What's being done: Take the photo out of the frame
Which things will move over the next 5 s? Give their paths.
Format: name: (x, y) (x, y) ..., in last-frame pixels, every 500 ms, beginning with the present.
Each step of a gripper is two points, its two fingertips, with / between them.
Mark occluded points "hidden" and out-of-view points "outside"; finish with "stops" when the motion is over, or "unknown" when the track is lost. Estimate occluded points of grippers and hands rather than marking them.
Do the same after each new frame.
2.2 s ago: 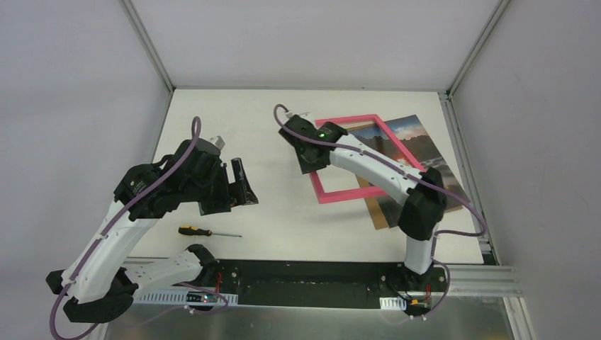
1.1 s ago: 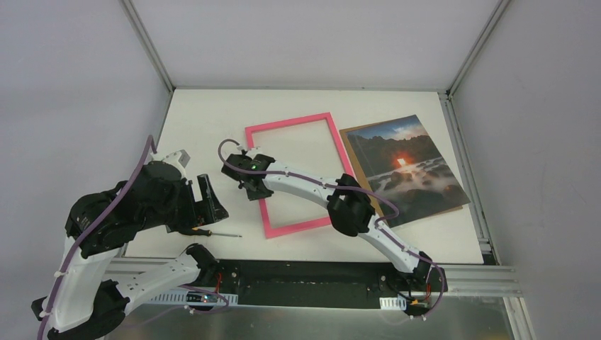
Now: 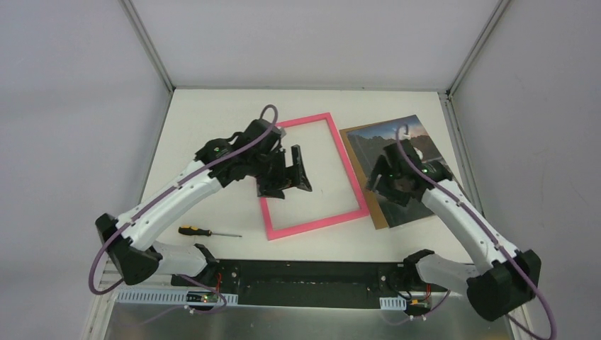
robot's left gripper: (285, 195)/(311, 189) (356, 181)/(377, 175) (380, 178)/(397, 172) (382, 179)/(400, 173) (369, 188)/(388, 185) (367, 188)/(386, 184) (369, 187)/(389, 183) (369, 187)/(389, 183) (369, 188)/(388, 184) (367, 191)/(386, 187) (365, 192)/(385, 188)
robot's right gripper: (366, 189)/(387, 199) (431, 197)/(435, 206) (461, 217)/(461, 227) (466, 212)/(462, 233) (470, 201)/(465, 225) (473, 191)/(466, 214) (473, 188)/(466, 210) (471, 190)/(465, 208) stops

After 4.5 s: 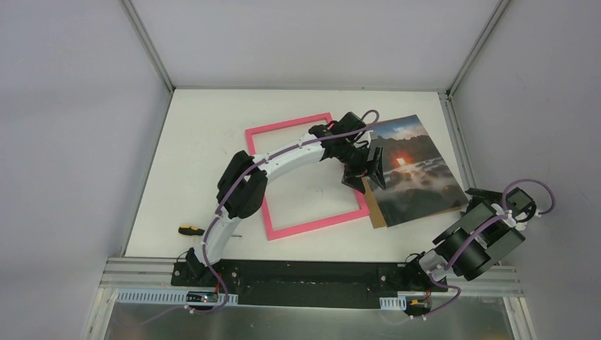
robot's left gripper: (367, 191)/(386, 187) (365, 192)/(385, 188) (364, 194)/(384, 189) (365, 194)/(384, 190) (370, 183)/(389, 178) (370, 181)/(386, 178) (373, 178)/(388, 174) (370, 181)/(385, 175) (370, 181)/(385, 175) (373, 173)/(389, 166) (372, 169)/(388, 163)
robot's right gripper: (467, 192)/(463, 210) (468, 191)/(465, 209) (467, 189)/(465, 202) (468, 176)/(467, 189) (455, 186)/(455, 199) (464, 196)/(463, 203) (465, 195)/(465, 203) (462, 194)/(461, 198) (462, 196)/(462, 196) stops

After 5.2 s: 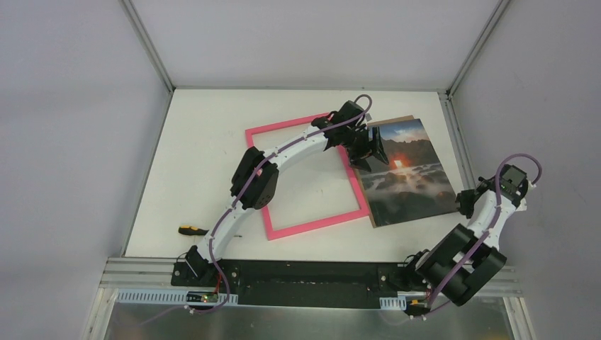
robot's left gripper: (372, 170)/(388, 163) (367, 179)/(384, 173) stops
robot's right gripper: (458, 203)/(459, 207) (456, 210)/(452, 221) (462, 209)/(460, 213) (461, 209)/(461, 209) (473, 199)/(473, 199) (459, 196)/(457, 207) (459, 201)/(457, 208) (457, 203)/(456, 208) (456, 200)/(455, 205) (452, 189)/(452, 196) (467, 200)/(466, 213)

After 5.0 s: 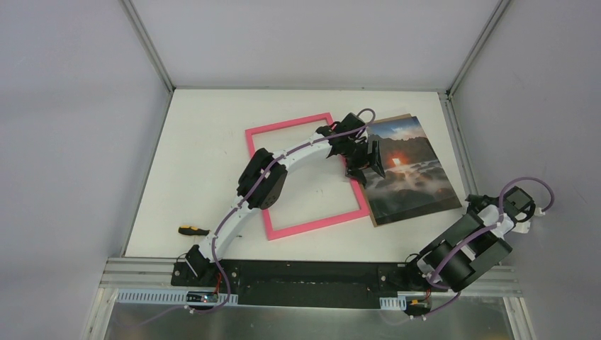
sunset landscape photo: (400, 169) (400, 169) (400, 169) (400, 169) (400, 168) (400, 168) (400, 168) (401, 169) (404, 175) (412, 188) (435, 203)
robot's left gripper: (367, 181)/(385, 176) (367, 183)/(384, 177) (367, 184)/(384, 178) (368, 184)/(384, 178) (368, 184)/(384, 178) (368, 184)/(384, 178) (368, 184)/(384, 178) (366, 186)/(382, 180) (364, 183)/(382, 173) (365, 166)/(383, 149) (337, 176)/(355, 161)
robot's right gripper: (467, 201)/(465, 213) (463, 198)/(461, 211) (463, 191)/(461, 204) (464, 196)/(462, 210) (464, 191)/(462, 202) (461, 194)/(460, 198) (457, 197)/(457, 198) (459, 199)/(459, 199) (463, 211)/(463, 211) (483, 206)/(483, 206) (510, 172)/(510, 172)

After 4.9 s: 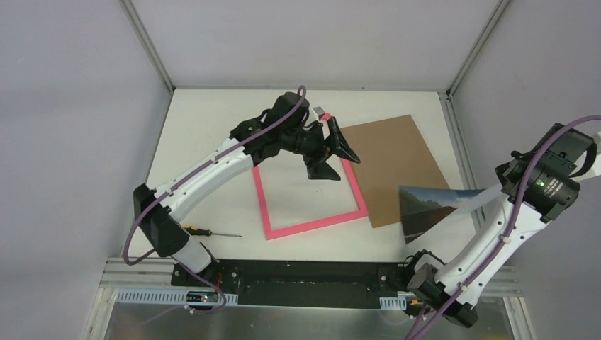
sunset landscape photo: (434, 208) (442, 171) (440, 122) (424, 99) (404, 82) (388, 121) (381, 155) (386, 164) (393, 168) stops
robot's left gripper: (341, 176)/(359, 160) (312, 174)/(331, 169) (289, 173)/(311, 173) (291, 166)/(314, 166) (290, 164)/(314, 163) (287, 163)/(310, 161) (289, 166)/(312, 164) (288, 165)/(311, 163) (287, 166)/(310, 163) stops
robot's right gripper: (508, 180)/(508, 180) (496, 121)/(496, 121) (490, 63)/(490, 63) (461, 42)/(461, 42) (454, 12)/(454, 12) (453, 122)/(453, 122) (442, 161)/(442, 161) (455, 171)/(455, 171) (459, 179)/(459, 179) (464, 182)/(464, 182) (458, 184)/(458, 189)

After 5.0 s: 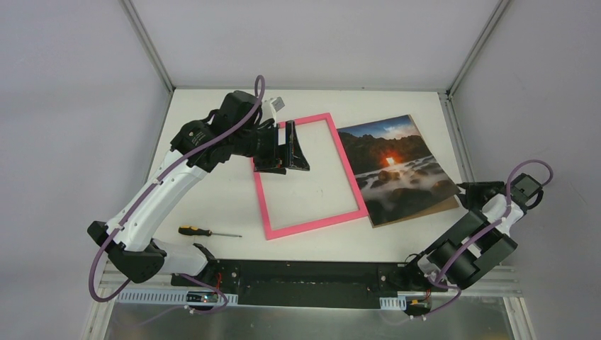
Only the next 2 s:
robot's left gripper: (286, 170)/(309, 167) (282, 174)/(304, 172) (258, 166)/(282, 164) (190, 126)/(220, 120) (160, 125)/(190, 116)
robot's right gripper: (459, 184)/(458, 193) (450, 162)/(459, 181) (378, 175)/(400, 192) (443, 165)/(469, 184) (488, 169)/(518, 194)

